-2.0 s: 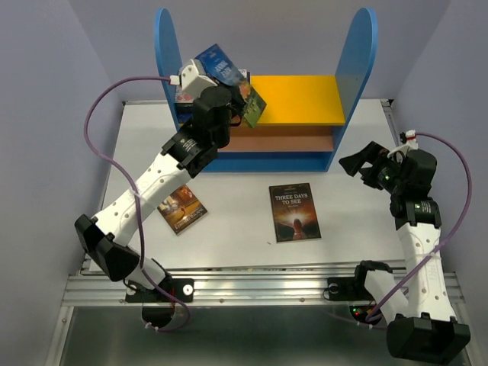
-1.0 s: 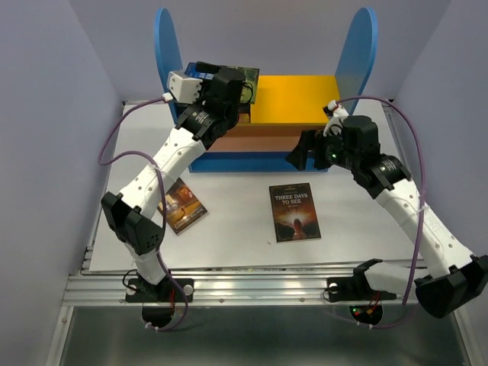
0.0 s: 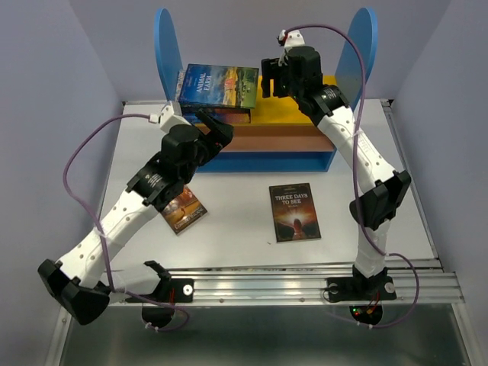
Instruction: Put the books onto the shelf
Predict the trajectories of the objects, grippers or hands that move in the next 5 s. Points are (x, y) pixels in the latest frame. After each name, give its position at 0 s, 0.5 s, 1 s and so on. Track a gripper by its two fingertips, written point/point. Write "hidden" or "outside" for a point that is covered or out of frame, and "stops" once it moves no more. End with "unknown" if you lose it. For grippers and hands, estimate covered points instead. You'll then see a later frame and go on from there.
dark Three Days to See book: (294, 212) (294, 212) (294, 212) (294, 212) (294, 212) (294, 212) (293, 211) (291, 206) (292, 198) (289, 188) (282, 176)
robot's left gripper: (212, 143)/(232, 127) (188, 160)/(207, 144) (196, 166)/(217, 151) (216, 181)/(237, 172) (256, 211)/(276, 206) (272, 217)/(282, 214) (271, 213)/(273, 213) (271, 212)/(272, 211) (264, 214)/(282, 208) (265, 206)/(282, 202) (263, 200)/(273, 201)
robot's right gripper: (264, 83)/(285, 78) (251, 80)/(271, 73) (249, 78)/(270, 71) (289, 102)/(318, 101) (313, 190)/(339, 196) (306, 212)/(328, 220) (298, 213)/(310, 218) (295, 205)/(301, 208) (298, 206)/(299, 206) (298, 194)/(298, 194) (293, 182)/(293, 182)

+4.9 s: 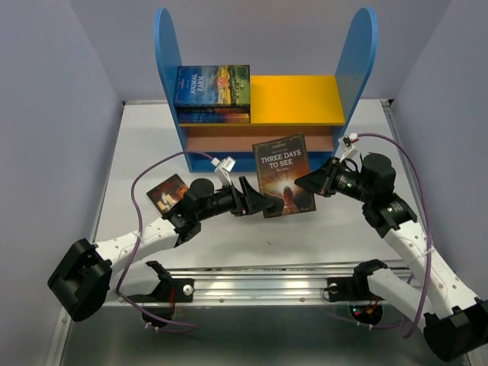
dark Three Days to See book: (284, 175) (273, 177) (264, 149) (252, 78) (217, 80) (213, 83) stops
robot's left gripper: (261, 202)/(273, 202) (269, 197)/(269, 197) (263, 177)/(264, 177) (253, 91)/(254, 90) (231, 91)/(232, 89) (226, 95)/(232, 74) (224, 104)/(234, 79) (205, 164)/(222, 145) (162, 225)/(173, 202) (153, 222)/(163, 201) (164, 215)/(169, 206)
robot's right gripper: (295, 181)/(295, 181) (289, 180)/(289, 180) (311, 158)/(332, 163) (317, 160)/(341, 166) (311, 161)/(335, 166) (309, 162)/(332, 166) (299, 160)/(321, 163) (265, 182)/(286, 175) (234, 211)/(253, 203) (206, 205)/(227, 198) (199, 202)/(219, 196)

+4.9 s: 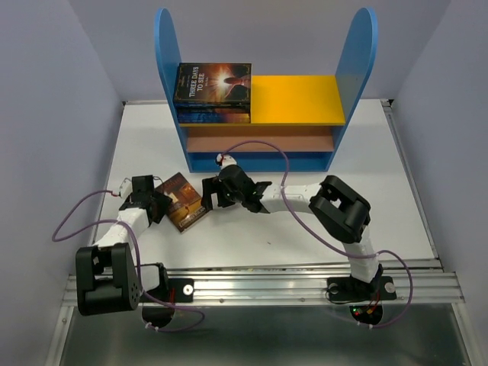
orange-brown Edward Tulane book: (180, 202) (182, 202) (183, 201) (191, 192) (203, 177) (202, 162) (205, 135) (237, 75) (225, 68) (214, 76) (212, 82)
robot's left gripper: (162, 213)/(169, 203) (167, 214)/(172, 206) (168, 213)/(173, 205) (172, 220)/(184, 200) (192, 198)/(201, 189) (200, 191)/(201, 191) (195, 161)/(196, 161) (246, 91)/(248, 90) (232, 85)/(234, 81) (219, 87)/(219, 83) (219, 100)/(222, 70)
robot's right gripper: (203, 202)/(224, 196) (194, 209)/(206, 205) (195, 209)/(198, 208) (205, 205)/(205, 204) (221, 188)/(221, 187) (220, 185)/(234, 182) (280, 153)/(305, 156) (289, 154)/(316, 157) (292, 153)/(319, 157) (291, 155)/(318, 158) (286, 157)/(313, 160)

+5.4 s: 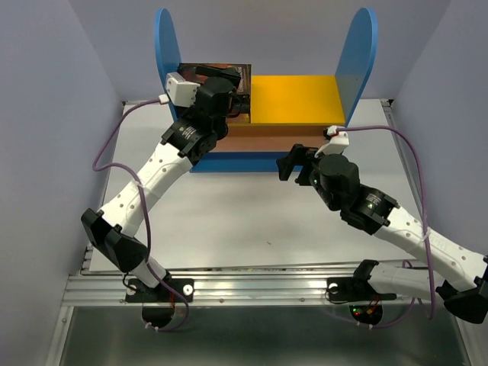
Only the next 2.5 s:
robot's left gripper: (223, 98)/(232, 70) (214, 106)/(233, 87) (211, 115)/(233, 102) (207, 103)/(231, 94) (210, 108)/(233, 99) (168, 166)/(190, 151)
robot's right gripper: (279, 158)/(306, 159) (278, 158)/(306, 159) (276, 160)/(304, 160) (275, 161)/(303, 161) (275, 161)/(303, 161) (293, 165)/(320, 169)

